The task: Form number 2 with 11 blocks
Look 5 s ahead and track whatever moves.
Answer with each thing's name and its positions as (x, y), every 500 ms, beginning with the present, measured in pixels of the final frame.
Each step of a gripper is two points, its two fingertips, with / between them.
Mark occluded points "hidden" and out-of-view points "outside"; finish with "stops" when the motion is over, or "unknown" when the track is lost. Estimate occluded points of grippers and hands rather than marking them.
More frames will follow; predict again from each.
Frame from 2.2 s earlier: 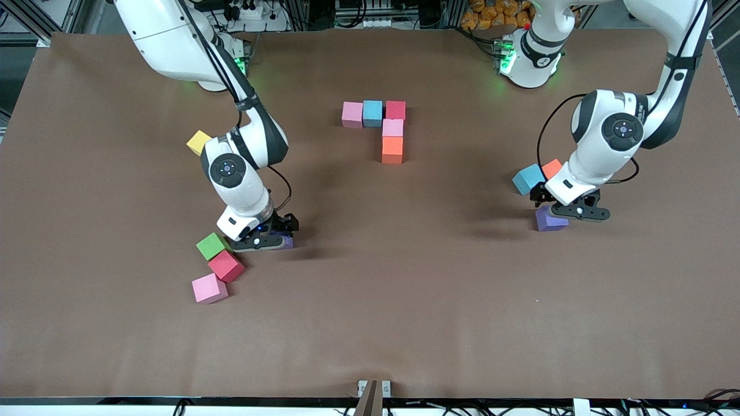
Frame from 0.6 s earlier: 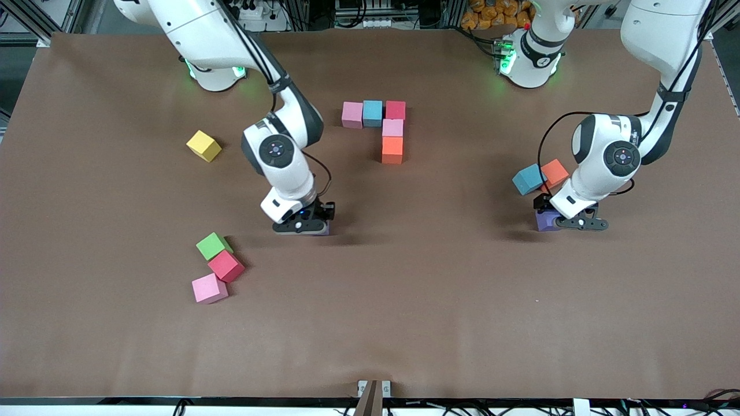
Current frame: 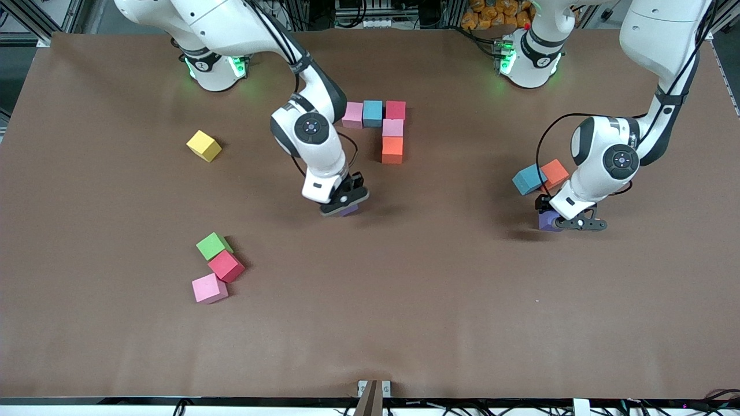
purple block: (347, 205) (354, 186) (361, 172) (365, 164) (368, 158) (371, 152) stops
purple block: (549, 220) (544, 225) (498, 203) (476, 189) (466, 180) (458, 171) (458, 170) (455, 168) (435, 157) (409, 150) (385, 145)
robot's left gripper: (541, 212)/(566, 213) (537, 216)/(555, 218) (490, 194)/(507, 192) (450, 177)/(467, 171) (444, 171)/(459, 162) (445, 166)/(461, 156) (445, 165)/(461, 155) (444, 164)/(458, 153) (421, 151)/(434, 138) (392, 149)/(402, 134) (367, 145)/(372, 128)
robot's right gripper: (337, 205)/(352, 198) (348, 188)/(356, 174) (358, 174)/(361, 159) (367, 166)/(368, 152) (370, 159)/(371, 146) (371, 158)/(372, 143) (369, 162)/(370, 136) (360, 161)/(363, 135) (331, 177)/(339, 149) (257, 235)/(277, 208) (204, 260)/(234, 239)

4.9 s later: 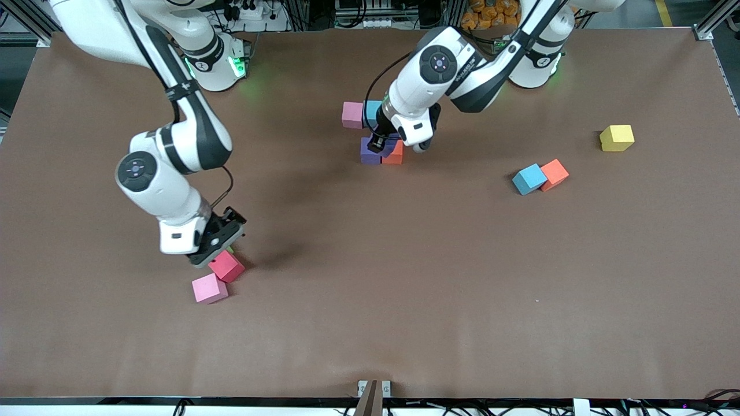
purple block: (387, 146) (375, 145) (366, 146) (361, 146) (358, 146) (355, 146) (354, 147) stops
pink block: (209, 289) (209, 289) (209, 289) (210, 289) (210, 289) (210, 290) (210, 291) (210, 291) (208, 294) (205, 307) (214, 307)
robot's left gripper: (370, 146)/(376, 130) (359, 146)/(362, 129) (347, 150)/(349, 133) (343, 152)/(344, 135) (341, 151)/(341, 135) (339, 150)/(340, 134) (341, 152)/(341, 137) (341, 155)/(341, 140) (343, 155)/(344, 139) (343, 159)/(344, 138) (341, 164)/(342, 138)
robot's right gripper: (214, 259)/(241, 235) (191, 254)/(223, 244) (182, 263)/(214, 255) (174, 292)/(206, 286) (181, 299)/(212, 296) (188, 298)/(219, 297) (193, 298)/(224, 294) (193, 299)/(223, 289) (197, 302)/(218, 295) (193, 316)/(214, 308) (201, 316)/(222, 309)

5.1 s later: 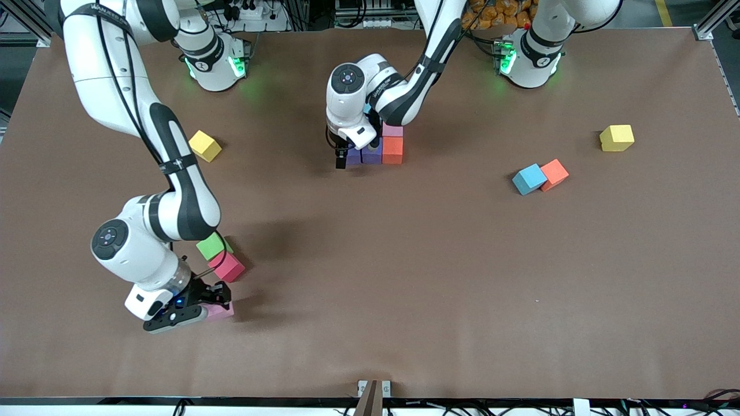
pink block: (216, 306) (236, 297) (251, 276) (293, 239) (331, 203) (340, 189) (344, 178) (348, 170) stops
robot's left gripper: (340, 164)/(341, 138) (324, 155)/(326, 128) (342, 166)/(354, 140) (401, 173)/(423, 147) (444, 166)/(478, 151) (479, 160)/(517, 158) (497, 161)/(532, 170) (507, 154)/(538, 170) (509, 153)/(536, 172) (517, 156)/(540, 178) (525, 158)/(546, 180)
robot's right gripper: (204, 315)/(226, 308) (226, 302)/(247, 299) (237, 283)/(257, 283) (287, 239)/(307, 239) (326, 202)/(345, 202) (330, 191)/(349, 192) (334, 180)/(353, 182) (340, 171)/(358, 172) (337, 169)/(355, 171) (333, 169)/(357, 172) (319, 181)/(347, 186)

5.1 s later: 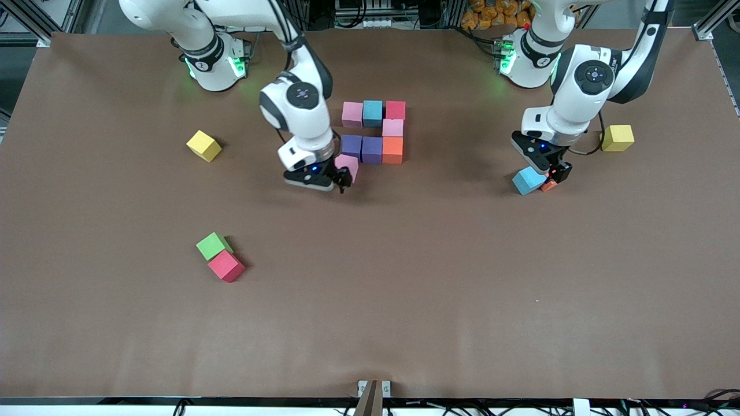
blue block: (528, 179) (528, 179) (528, 179) (528, 179) (527, 179) (522, 184) (502, 196) (482, 199) hidden hidden hidden
robot's left gripper: (526, 158)/(547, 181) (525, 159)/(545, 182) (523, 162)/(543, 184) (521, 164)/(541, 186) (519, 166)/(538, 187) (521, 175)/(533, 188) (495, 191)/(511, 203) (461, 191)/(479, 199) (417, 193)/(436, 198) (377, 189)/(396, 192) (354, 192)/(373, 193)
robot's right gripper: (313, 185)/(342, 191) (291, 205)/(321, 207) (242, 237)/(274, 229) (220, 254)/(248, 235) (220, 270)/(242, 247) (218, 279)/(240, 254) (215, 279)/(237, 255) (211, 279)/(233, 258) (219, 273)/(234, 261) (224, 274)/(239, 262) (229, 273)/(244, 262)

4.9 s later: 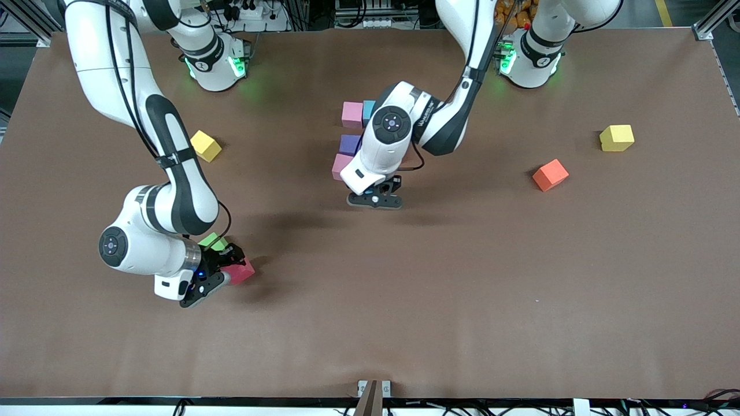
red block: (238, 270) (238, 270) (234, 270) (223, 271) stops
robot's left gripper: (358, 191)/(377, 192) (344, 194)/(362, 194) (333, 192)/(351, 192) (333, 191)/(351, 190) (332, 188)/(349, 187) (333, 188)/(350, 187) (336, 189)/(353, 188) (338, 190)/(356, 189) (339, 190)/(356, 189) (332, 188)/(361, 188) (327, 186)/(357, 187)
robot's right gripper: (228, 273)/(243, 263) (229, 273)/(244, 262) (226, 273)/(241, 263) (213, 275)/(228, 266) stops

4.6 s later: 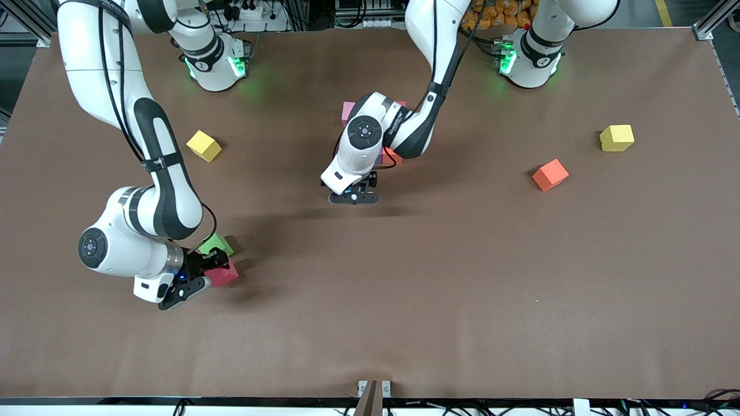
red block: (221, 272) (221, 272) (228, 272) (272, 257) (338, 214) (353, 206) (368, 197) (376, 192) (369, 193) (364, 193) (363, 193)
robot's left gripper: (331, 188)/(360, 188) (327, 186)/(357, 187) (335, 186)/(367, 186) (388, 189)/(424, 187) (483, 183)/(520, 183) (522, 171)/(556, 171) (529, 164)/(559, 159) stops
robot's right gripper: (211, 276)/(227, 266) (211, 276)/(227, 266) (217, 276)/(233, 267) (260, 260)/(275, 248) (336, 220)/(348, 204) (373, 202)/(378, 184) (377, 198)/(380, 182) (375, 197)/(378, 181) (365, 199)/(367, 182) stops

